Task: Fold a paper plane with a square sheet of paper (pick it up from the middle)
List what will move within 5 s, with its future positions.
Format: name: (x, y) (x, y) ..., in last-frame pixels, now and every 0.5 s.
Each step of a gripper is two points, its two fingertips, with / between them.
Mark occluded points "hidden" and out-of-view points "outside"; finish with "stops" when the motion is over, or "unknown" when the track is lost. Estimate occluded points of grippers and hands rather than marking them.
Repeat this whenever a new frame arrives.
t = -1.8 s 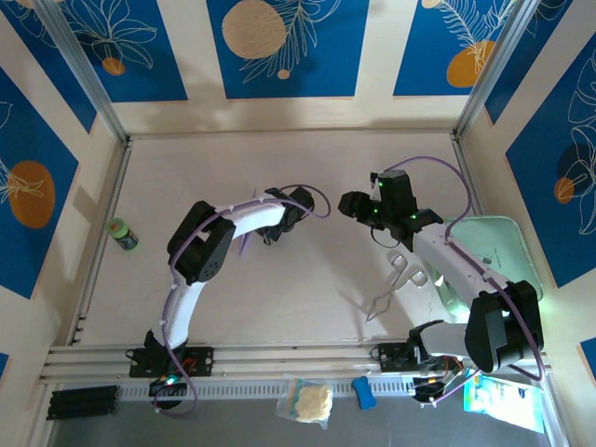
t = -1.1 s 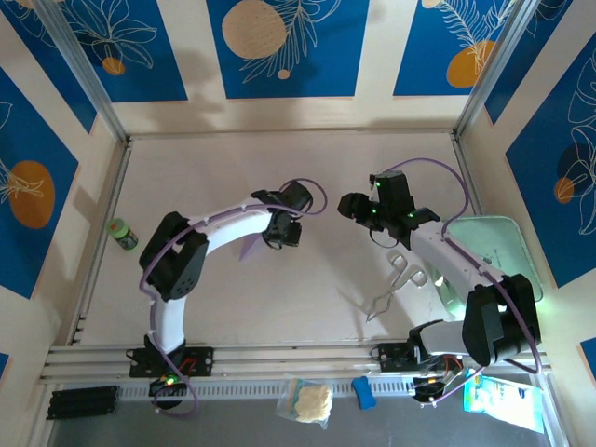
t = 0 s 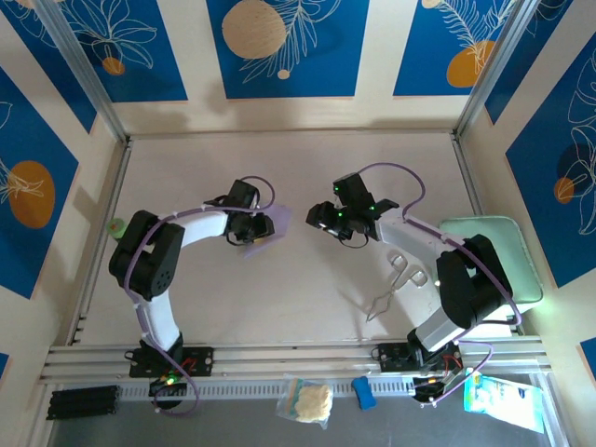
purple folded paper: (268, 228) (287, 238) (288, 239) (288, 237) (287, 237) (287, 237) (287, 237) (288, 237) (298, 234) (305, 233) (308, 235)
robot's left gripper: (262, 235)/(270, 232) (283, 245)/(292, 242) (275, 249)/(281, 246) (271, 251)/(274, 249) (271, 250)/(274, 248) (271, 250)/(274, 248) (271, 250)/(274, 248) (271, 250)/(275, 247) (266, 238)/(281, 235) (287, 241)/(301, 253) (300, 247)/(307, 259)
robot's right gripper: (312, 221)/(326, 228) (316, 232)/(329, 239) (313, 235)/(323, 243) (305, 244)/(314, 251) (298, 244)/(307, 251) (296, 244)/(303, 250) (295, 243)/(299, 247) (300, 243)/(300, 243) (307, 233)/(307, 233) (317, 236)/(318, 236) (319, 237)/(319, 237)

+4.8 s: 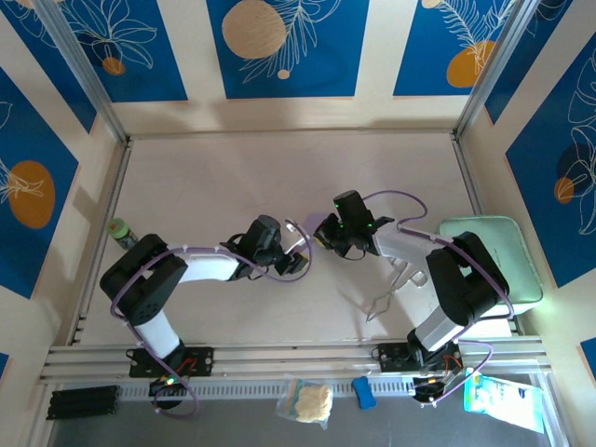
robot's right gripper: (318, 237)/(319, 237) (318, 237)/(319, 237) (319, 238)/(319, 238) (320, 240)/(320, 241) (317, 235)/(328, 247) (316, 240)/(324, 249) (318, 244)/(320, 246) (318, 244)/(320, 246) (319, 229)/(332, 241) (329, 222)/(344, 232) (322, 238)/(336, 244)

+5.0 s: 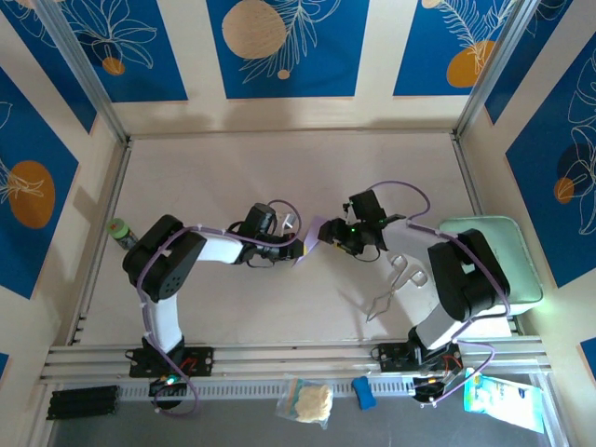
robot's left gripper: (305, 252)/(305, 252) (305, 251)/(306, 251) (304, 251)/(305, 251) (303, 252)/(306, 251) (297, 254)/(302, 253) (296, 256)/(301, 255) (296, 256)/(299, 255) (295, 255)/(300, 254) (289, 257)/(299, 258) stops

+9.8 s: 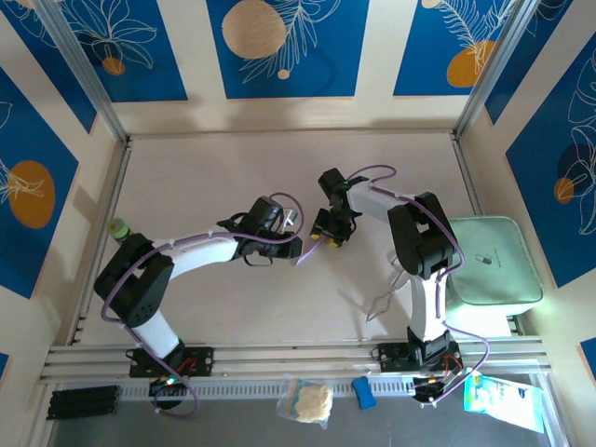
robot's right gripper: (320, 241)/(332, 246) (320, 241)/(332, 246) (321, 241)/(332, 246) (321, 241)/(332, 246) (321, 242)/(332, 247) (321, 242)/(332, 247) (321, 242)/(332, 247) (321, 242)/(332, 247) (321, 241)/(332, 246) (327, 227)/(343, 234) (315, 229)/(321, 231)

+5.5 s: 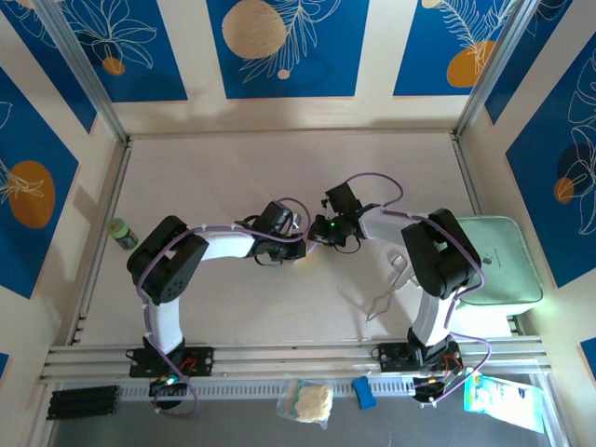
purple folded paper: (313, 241) (312, 241) (311, 238) (309, 237) (308, 237) (307, 237) (304, 239) (299, 243) (297, 245) (298, 242) (299, 239)
robot's left gripper: (304, 253)/(304, 253) (304, 253)/(304, 253) (304, 250)/(306, 250) (304, 247)/(306, 246) (300, 250)/(301, 250) (290, 259)/(291, 259) (292, 247)/(293, 247) (294, 253)/(294, 253) (292, 255)/(293, 255) (292, 256)/(293, 255) (295, 246)/(297, 245)
robot's right gripper: (311, 238)/(314, 239) (314, 238)/(317, 239) (314, 237)/(316, 238) (311, 235)/(313, 236) (311, 234)/(313, 235) (311, 235)/(313, 235) (302, 239)/(305, 239) (298, 243)/(300, 244) (303, 237)/(305, 238) (309, 228)/(311, 229) (309, 231)/(311, 232)

